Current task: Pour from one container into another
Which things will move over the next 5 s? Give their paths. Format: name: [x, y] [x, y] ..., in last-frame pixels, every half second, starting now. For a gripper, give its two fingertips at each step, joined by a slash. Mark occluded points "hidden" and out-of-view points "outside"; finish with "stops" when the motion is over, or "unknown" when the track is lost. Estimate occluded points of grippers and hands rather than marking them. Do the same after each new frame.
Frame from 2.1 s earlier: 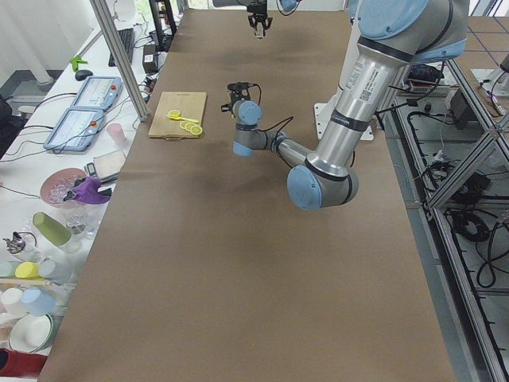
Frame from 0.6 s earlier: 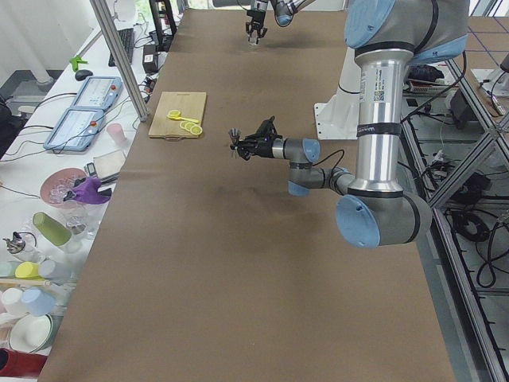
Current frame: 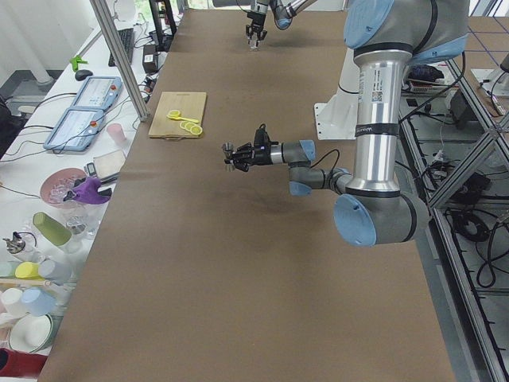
steel jigger: [228, 157] [216, 164] [203, 171] [198, 179] [200, 184] [204, 185] [209, 185] [212, 185] stops
robot's left gripper: [225, 161]/[226, 157] [213, 168]/[214, 164] [197, 175]/[197, 172] [195, 187]/[194, 183] [197, 191]/[196, 187] [203, 193]/[201, 189] [209, 191]/[207, 187] [210, 190]/[209, 187] [210, 190]/[209, 186] [213, 192]/[208, 182] [216, 192]/[209, 177]
robot's right gripper: [256, 47]/[250, 45] [256, 48]/[250, 46] [257, 50]/[250, 47] [257, 50]/[250, 48] [256, 50]/[250, 47] [255, 49]/[249, 47] [258, 49]/[248, 44] [260, 48]/[249, 43] [264, 46]/[253, 42] [266, 40]/[255, 36] [270, 36]/[261, 33]

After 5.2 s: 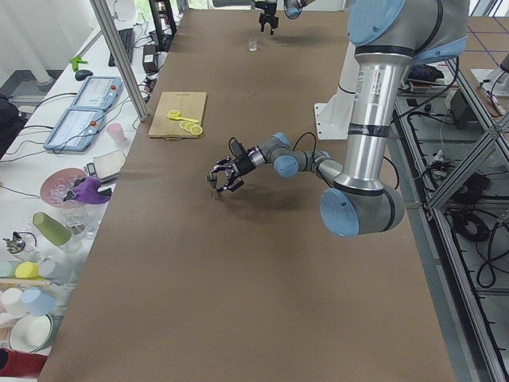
robot's left gripper: [217, 191]/[210, 175] [217, 184]/[211, 168] [217, 174]/[212, 159] [220, 162]/[219, 149] [229, 158]/[235, 147] [231, 153]/[244, 145] [221, 155]/[238, 146] [197, 166]/[215, 154] [185, 189]/[201, 171] [195, 219]/[208, 196] [213, 252]/[222, 226]
robot's right gripper: [272, 36]/[263, 33] [271, 32]/[264, 28] [267, 22]/[265, 16] [268, 13]/[269, 6] [269, 10]/[270, 3] stops

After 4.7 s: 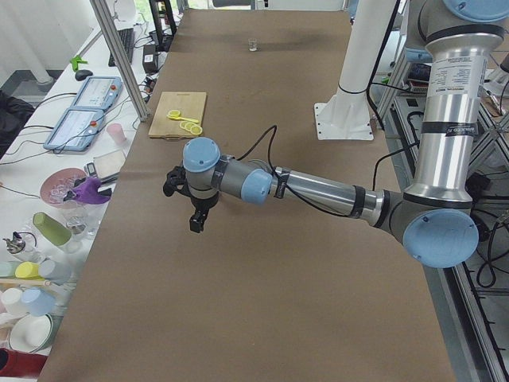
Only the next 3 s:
robot's left gripper: [201, 230]/[212, 206] [223, 267]/[231, 239] [241, 283]/[245, 254] [240, 283]/[245, 253] stops

